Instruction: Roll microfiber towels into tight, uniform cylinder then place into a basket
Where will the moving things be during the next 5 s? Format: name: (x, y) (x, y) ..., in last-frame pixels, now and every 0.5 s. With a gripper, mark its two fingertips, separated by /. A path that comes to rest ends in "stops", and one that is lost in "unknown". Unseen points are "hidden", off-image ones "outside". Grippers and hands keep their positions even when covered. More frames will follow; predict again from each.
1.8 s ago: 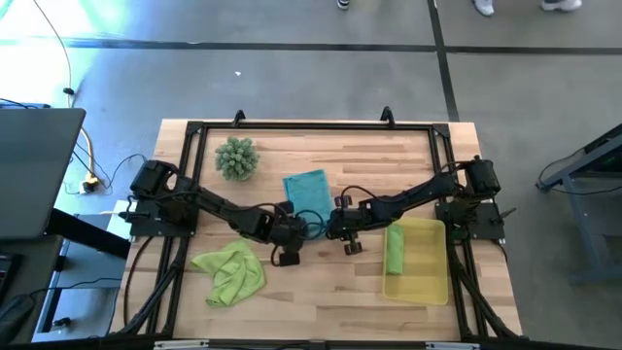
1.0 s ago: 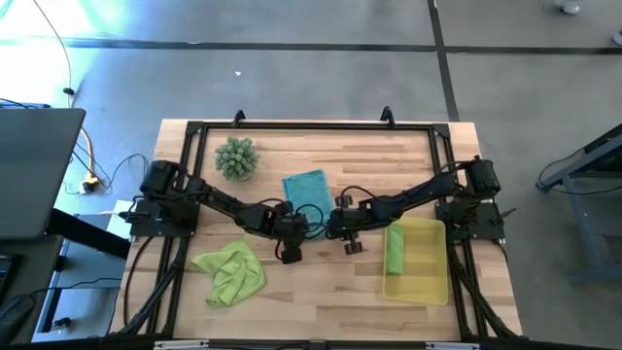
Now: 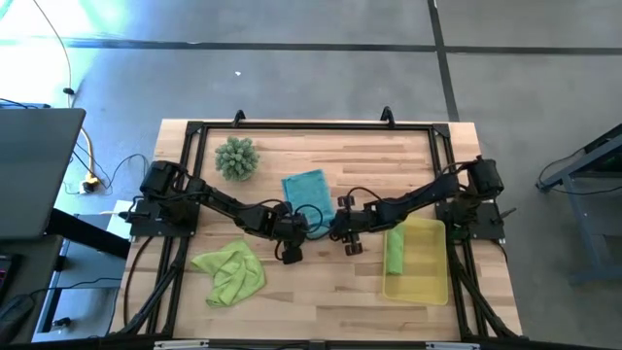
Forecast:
blue microfiber towel: (309, 205) (307, 208) (308, 208) (308, 209) (311, 214) (313, 219) (316, 224) (315, 225) (313, 227) stops
robot's left gripper: (299, 232)/(301, 240) (300, 237)/(301, 245) (301, 239)/(300, 247) (299, 238)/(299, 242) (302, 258)/(302, 258) (299, 238)/(299, 239) (303, 254)/(303, 254) (300, 237)/(301, 237) (299, 246)/(299, 246) stops
robot's right gripper: (335, 233)/(333, 222) (337, 233)/(336, 226) (335, 232)/(335, 228) (335, 234)/(335, 231) (342, 252)/(342, 251) (338, 238)/(338, 238) (341, 245)/(341, 245) (339, 235)/(339, 235) (338, 234)/(338, 234) (338, 233)/(337, 229) (339, 242)/(335, 236)

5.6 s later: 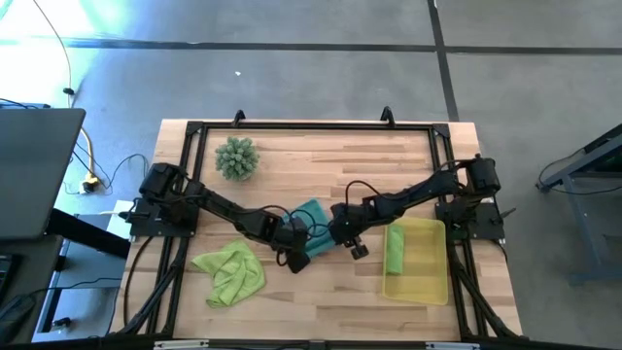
blue microfiber towel: (310, 229) (310, 229) (309, 228) (309, 227) (312, 232) (314, 236) (317, 240) stops
robot's left gripper: (298, 250)/(300, 253) (298, 254)/(300, 262) (306, 253)/(308, 262) (303, 250)/(304, 259) (301, 257)/(301, 258) (302, 259)/(302, 260) (302, 270)/(302, 270) (298, 271)/(298, 271) stops
robot's right gripper: (338, 244)/(335, 237) (338, 244)/(336, 238) (336, 245)/(334, 238) (335, 245)/(334, 238) (338, 247)/(338, 246) (342, 255)/(342, 255) (341, 255)/(341, 254) (347, 256)/(342, 248) (341, 266)/(334, 259) (336, 263)/(330, 257) (335, 260)/(335, 260)

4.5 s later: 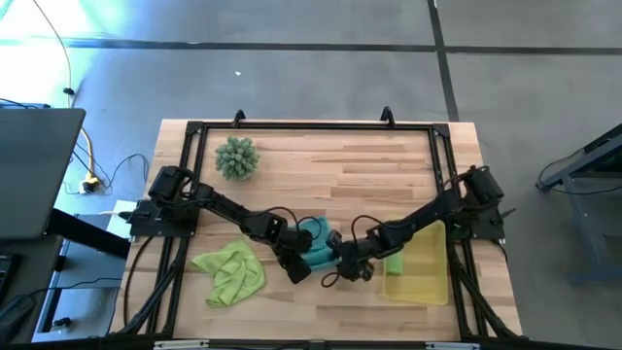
robot's left gripper: (298, 274)/(298, 274) (299, 274)/(299, 274) (300, 272)/(301, 273) (305, 273)/(305, 274) (292, 251)/(295, 257) (305, 269)/(305, 279) (303, 268)/(304, 280) (301, 273)/(302, 277) stops

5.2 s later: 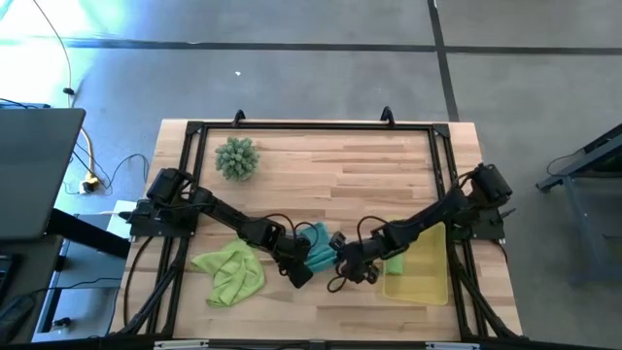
robot's left gripper: (300, 273)/(300, 273) (301, 273)/(301, 273) (300, 274)/(302, 278) (310, 266)/(311, 275) (311, 260)/(311, 269) (306, 264)/(308, 269) (303, 273)/(303, 273) (303, 273)/(304, 274) (304, 273)/(304, 274) (303, 275)/(305, 279) (300, 270)/(300, 277)
robot's right gripper: (339, 268)/(333, 262) (333, 257)/(328, 251) (333, 252)/(333, 252) (338, 260)/(338, 260) (338, 258)/(338, 258) (338, 258)/(338, 256) (347, 262)/(342, 257) (336, 261)/(332, 256) (334, 263)/(328, 251) (334, 254)/(333, 252) (338, 258)/(337, 258)

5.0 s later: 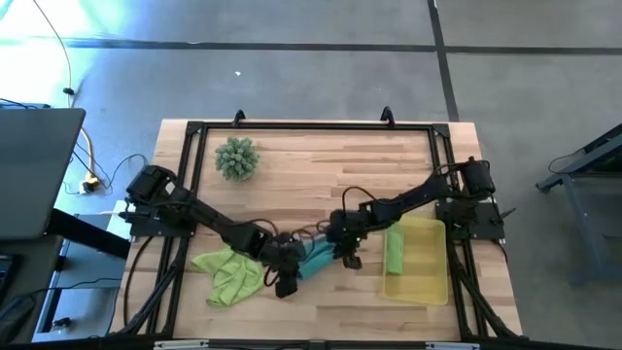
robot's left gripper: (300, 270)/(300, 277) (306, 268)/(307, 275) (308, 262)/(308, 272) (301, 261)/(305, 271) (301, 261)/(306, 270) (301, 261)/(306, 270) (302, 268)/(306, 278) (311, 259)/(313, 271) (309, 259)/(310, 270) stops
robot's right gripper: (338, 258)/(337, 258) (338, 255)/(338, 254) (338, 255)/(338, 254) (338, 255)/(337, 253) (346, 262)/(340, 253) (336, 251)/(332, 243) (335, 248)/(334, 245) (338, 257)/(337, 256) (339, 258)/(339, 257) (345, 254)/(342, 246) (340, 263)/(336, 254)

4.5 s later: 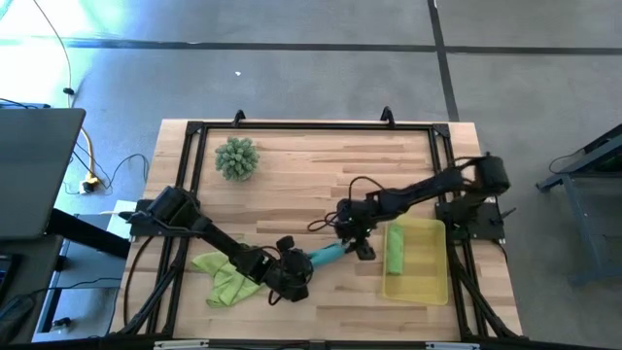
blue microfiber towel: (322, 257) (321, 256) (320, 255) (320, 255) (318, 254) (325, 246) (337, 234) (356, 228) (399, 246) (421, 253) (411, 247)
robot's left gripper: (307, 263)/(310, 274) (306, 263)/(309, 273) (306, 263)/(310, 273) (306, 263)/(310, 273) (300, 263)/(303, 274) (297, 252)/(301, 263) (290, 237)/(295, 248) (285, 233)/(290, 244) (284, 232)/(290, 242) (286, 227)/(291, 237) (286, 226)/(291, 237)
robot's right gripper: (345, 254)/(342, 246) (340, 263)/(336, 254) (327, 263)/(323, 254) (324, 256)/(321, 248) (324, 253)/(323, 250) (326, 247)/(326, 247) (340, 230)/(340, 230) (375, 217)/(375, 217) (417, 248)/(417, 248) (435, 257)/(435, 257) (406, 244)/(406, 244)

